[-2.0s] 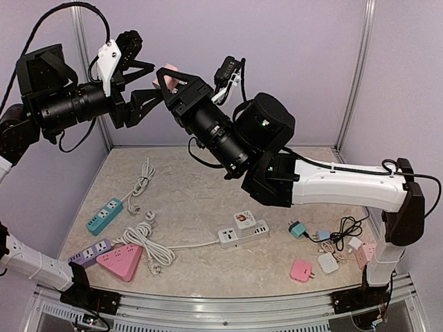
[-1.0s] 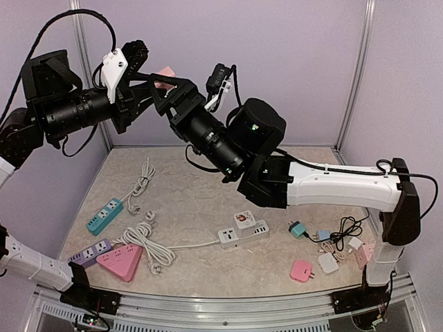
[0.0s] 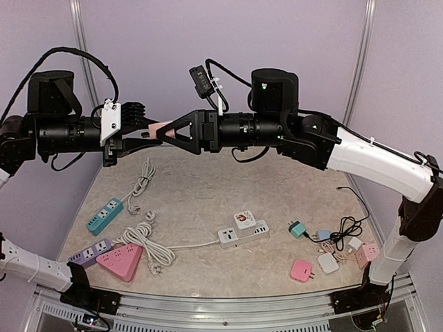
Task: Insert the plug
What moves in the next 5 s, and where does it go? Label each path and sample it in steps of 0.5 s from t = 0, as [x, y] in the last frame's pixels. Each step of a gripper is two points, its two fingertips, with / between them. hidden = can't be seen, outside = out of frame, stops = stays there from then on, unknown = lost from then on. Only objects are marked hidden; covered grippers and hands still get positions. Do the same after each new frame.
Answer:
small pale pink plug: [161, 131] [162, 136] hidden hidden hidden [230, 224] [240, 215] hidden [206, 214] [206, 209] [203, 208]
robot's left gripper: [160, 128]/[161, 141] [161, 116]/[162, 159] [118, 163]/[119, 197] [104, 204]/[115, 227] [114, 198]/[125, 219] [120, 184]/[128, 210] [156, 193]/[160, 229] [191, 203]/[201, 233] [200, 204]/[205, 229] [203, 208]/[205, 217] [196, 204]/[198, 213]
robot's right gripper: [159, 133]/[169, 132] [162, 135]/[169, 136] [195, 181]/[208, 179] [209, 211]/[221, 207] [215, 222]/[227, 217] [220, 227]/[232, 222] [229, 214]/[242, 209] [223, 213]/[236, 209] [203, 216]/[216, 212] [200, 214]/[213, 210] [205, 205]/[222, 188]

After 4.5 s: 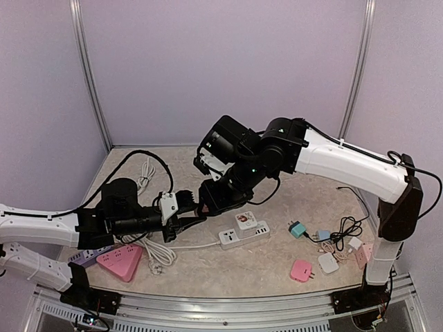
small pale pink plug: [206, 209] [203, 208] [200, 209] [199, 209] [199, 208] [199, 208] [207, 214] [219, 221] [227, 226] stops
robot's left gripper: [203, 208]/[205, 217] [196, 204]/[198, 213] [198, 209]/[199, 218] [198, 209]/[199, 218] [199, 208]/[199, 218] [199, 207]/[199, 218] [166, 189]/[177, 222] [124, 189]/[145, 198] [117, 189]/[138, 195] stops
robot's right gripper: [200, 214]/[213, 210] [205, 205]/[222, 188] [202, 209]/[203, 189] [203, 214]/[202, 204] [200, 213]/[200, 201] [200, 213]/[199, 203] [206, 215]/[205, 206] [219, 225]/[217, 218] [225, 226]/[223, 220] [225, 226]/[223, 219] [227, 229]/[225, 222]

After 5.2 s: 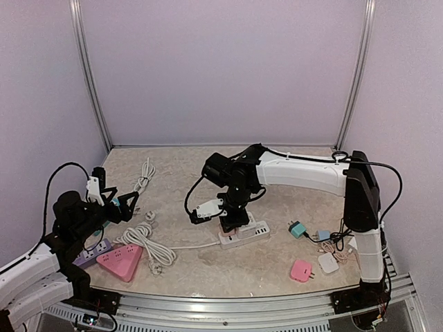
small pale pink plug: [228, 229] [228, 229] [229, 229] [229, 229] [229, 229] [230, 228] [243, 217] [275, 191] [302, 169] hidden hidden
white power strip: [244, 235] [245, 236] [246, 237] [246, 237] [246, 237] [246, 237] [254, 228] [274, 203] [292, 182] [294, 181] [295, 181]
white cube adapter with picture: [246, 225] [246, 225] [247, 226] [247, 226] [247, 226] [248, 226] [256, 218] [277, 194] [295, 174] [297, 173] [299, 173]
robot's left gripper: [115, 189]/[136, 193] [115, 188]/[136, 193] [115, 188]/[136, 192] [114, 187]/[135, 192] [110, 185]/[131, 188] [96, 179]/[117, 180] [93, 178]/[116, 179] [92, 178]/[114, 178] [89, 177]/[111, 177] stops
robot's right gripper: [226, 231]/[224, 224] [226, 232]/[225, 225] [228, 232]/[227, 224] [219, 236]/[218, 209] [195, 237]/[195, 220] [198, 246]/[199, 238] [209, 224]/[210, 224] [258, 178]/[259, 178] [306, 165]/[307, 166] [304, 156]/[315, 157] [300, 148]/[300, 148]

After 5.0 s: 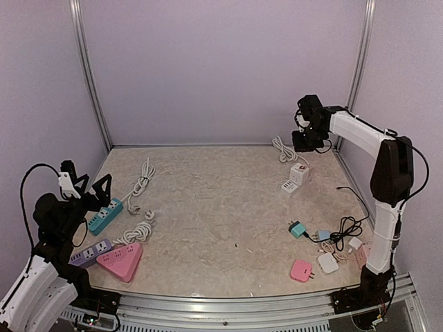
teal power strip: [105, 216] [105, 216] [105, 216] [105, 216] [105, 216] [105, 216] [105, 216] [106, 211] [146, 190] [217, 162] [203, 202]
robot's left gripper: [87, 176]/[109, 176] [86, 175]/[108, 175] [86, 175]/[108, 175] [85, 175]/[108, 175] [82, 159]/[107, 165] [85, 191]/[100, 209] [90, 216]/[104, 229] [99, 218]/[107, 225] [114, 165]/[121, 172] [209, 160]/[213, 171] [189, 207]/[189, 217]
robot's right gripper: [301, 149]/[301, 149] [300, 167]/[300, 167] [305, 165]/[305, 165] [307, 170]/[307, 170] [298, 154]/[314, 154] [280, 176]/[305, 170] [275, 186]/[300, 178] [273, 188]/[298, 179] [271, 188]/[296, 178] [292, 165]/[321, 161] [299, 166]/[328, 163]

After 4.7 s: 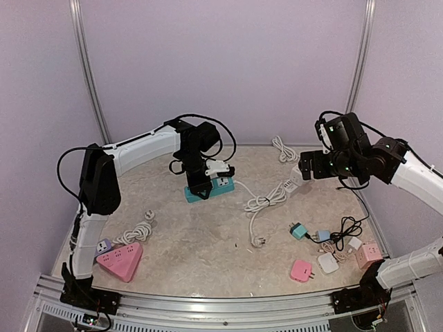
teal power strip: [209, 189] [198, 213] [195, 219] [195, 219] [198, 217] [201, 215] stops
teal charger with black cable: [298, 231] [298, 231] [298, 231] [298, 231] [298, 231] [298, 231] [298, 231] [298, 231] [282, 215] [218, 166] [193, 166]
robot's left gripper: [204, 187]/[206, 198] [191, 209]/[188, 224] [179, 186]/[180, 206] [139, 186]/[147, 201] [141, 182]/[148, 198] [145, 181]/[151, 198] [139, 174]/[145, 195] [140, 175]/[145, 196] [141, 175]/[146, 196] [165, 144]/[170, 165] [180, 151]/[188, 163]
robot's right gripper: [299, 165]/[329, 162] [296, 169]/[326, 165] [260, 193]/[282, 190] [205, 231]/[226, 220] [243, 228]/[262, 218] [264, 197]/[292, 188] [289, 223]/[314, 218] [290, 236]/[304, 232] [282, 224]/[290, 221] [217, 176]/[226, 167] [187, 176]/[196, 165]

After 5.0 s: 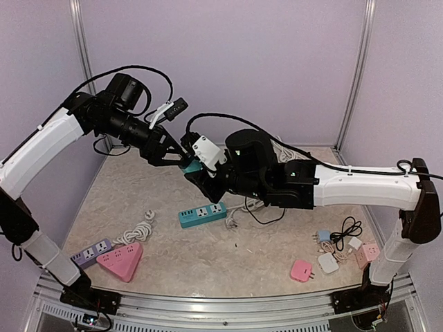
teal charger with black cable: [191, 166] [187, 164] [194, 163] [194, 160] [183, 147] hidden [168, 157] [171, 159] [172, 158] [178, 153] [185, 148]
robot's left gripper: [181, 151]/[189, 162] [185, 152]/[190, 157] [184, 155]/[190, 160] [189, 161]/[191, 163] [179, 147]/[181, 151] [153, 155]/[151, 164] [161, 160]/[160, 166] [164, 159]/[164, 165] [164, 156]/[164, 161] [166, 156]/[165, 161] [155, 148]/[150, 172]
robot's right gripper: [187, 175]/[196, 165] [184, 174]/[192, 163] [189, 169]/[199, 159] [192, 171]/[202, 161] [207, 158]/[232, 138] [226, 131]/[243, 137] [177, 154]/[190, 160] [172, 148]/[179, 154] [171, 149]/[173, 153] [170, 154]/[171, 156] [197, 117]/[201, 118]

